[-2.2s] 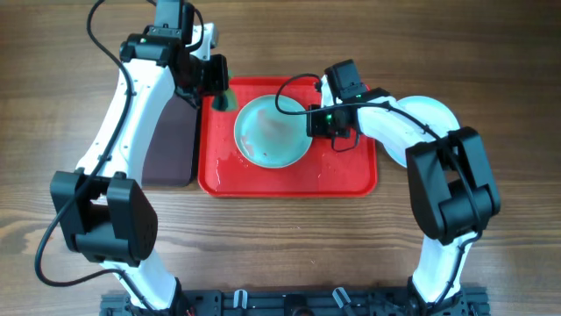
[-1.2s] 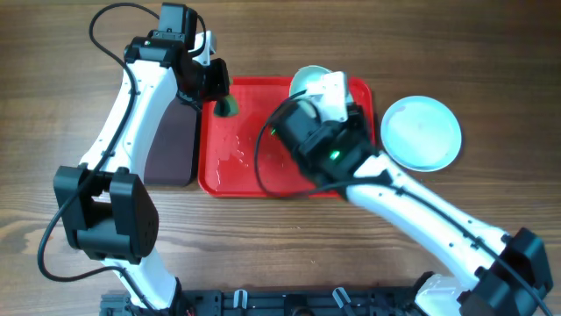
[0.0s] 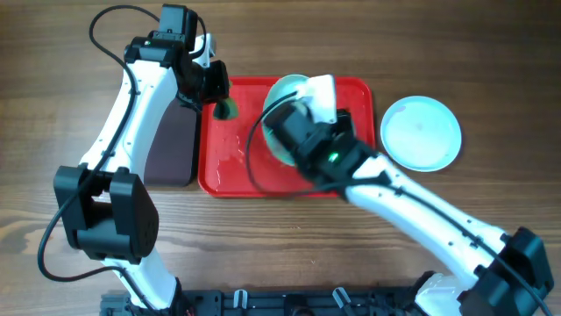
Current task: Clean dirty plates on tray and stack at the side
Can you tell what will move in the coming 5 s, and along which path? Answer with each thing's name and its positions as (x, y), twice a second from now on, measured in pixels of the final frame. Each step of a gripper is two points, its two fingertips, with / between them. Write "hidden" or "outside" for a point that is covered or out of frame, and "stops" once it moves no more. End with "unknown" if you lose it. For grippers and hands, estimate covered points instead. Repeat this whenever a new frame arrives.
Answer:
light blue plate: (294, 120) (281, 137) (275, 143) (278, 136) (280, 128) stops
green sponge: (225, 108) (225, 108) (225, 108) (228, 107) (230, 106) (252, 114) hidden hidden hidden (285, 143) hidden
robot's left gripper: (225, 95)/(225, 94) (225, 95)/(225, 95) (225, 95)/(225, 95) (225, 94)/(225, 94) (226, 94)/(226, 94) (250, 98)/(250, 98) (259, 117)/(259, 117) (274, 112)/(274, 112) (262, 123)/(262, 123) (286, 126)/(286, 126) (256, 121)/(256, 121)
robot's right gripper: (332, 111)/(332, 111) (321, 138)/(321, 138) (298, 121)/(318, 118) (302, 125)/(304, 124) (320, 132)/(320, 133) stops

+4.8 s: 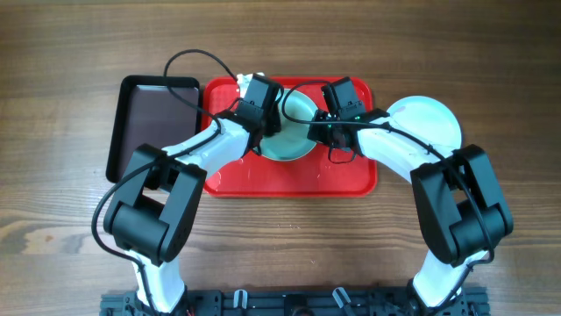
light blue plate: (285, 125) (284, 128) (279, 135) (273, 141) (303, 134) (331, 121) (347, 98) (343, 97) (320, 123) (366, 111) (415, 125)
green sponge: hidden (269, 147) (258, 138) (247, 128) (243, 135) (242, 141) (248, 141) stops
robot's left gripper: (263, 114)/(263, 114) (269, 138)/(269, 138) (284, 109)/(284, 109) (248, 117)/(248, 117) (231, 131)/(231, 131) (242, 130)/(242, 130) stops
robot's right gripper: (319, 133)/(319, 133) (318, 133)/(318, 134) (316, 137)/(316, 137) (310, 146)/(310, 146) (346, 140)/(347, 140) (370, 122)/(370, 122) (378, 102)/(378, 102) (378, 95)/(378, 95) (354, 122)/(354, 122) (409, 120)/(409, 120) (451, 145)/(452, 145)

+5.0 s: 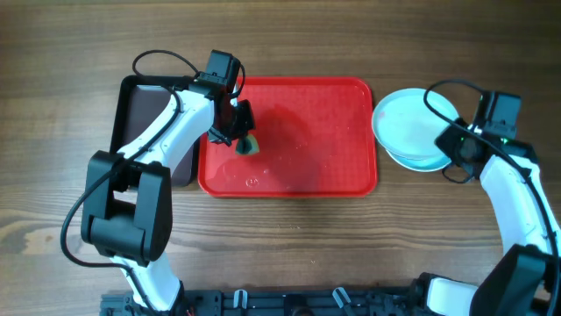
green sponge: (247, 144) (245, 136) (227, 128) (176, 132) (170, 156) (163, 154) stops
robot's left gripper: (245, 132)/(245, 132) (246, 130)/(246, 130) (226, 110)/(226, 110) (163, 115)/(164, 115) (161, 147)/(172, 141) (139, 141)/(177, 122) (158, 128)/(202, 119) stops
robot's right gripper: (451, 145)/(452, 145) (438, 141)/(454, 158) (413, 113)/(432, 126) (355, 126)/(378, 133) (353, 128)/(375, 134) (356, 107)/(381, 112) (373, 119)/(404, 118) (382, 142)/(430, 141) (388, 117)/(438, 112) (376, 152)/(423, 137) (369, 170)/(412, 155)

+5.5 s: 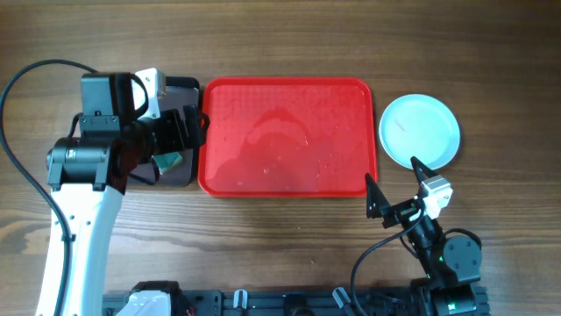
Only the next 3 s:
robot's left gripper: (162, 128)/(206, 120) (162, 128)/(206, 120) (162, 128)/(207, 122) (147, 148)/(197, 154) (158, 157)/(204, 167) (155, 158)/(201, 164) (160, 166)/(204, 170)

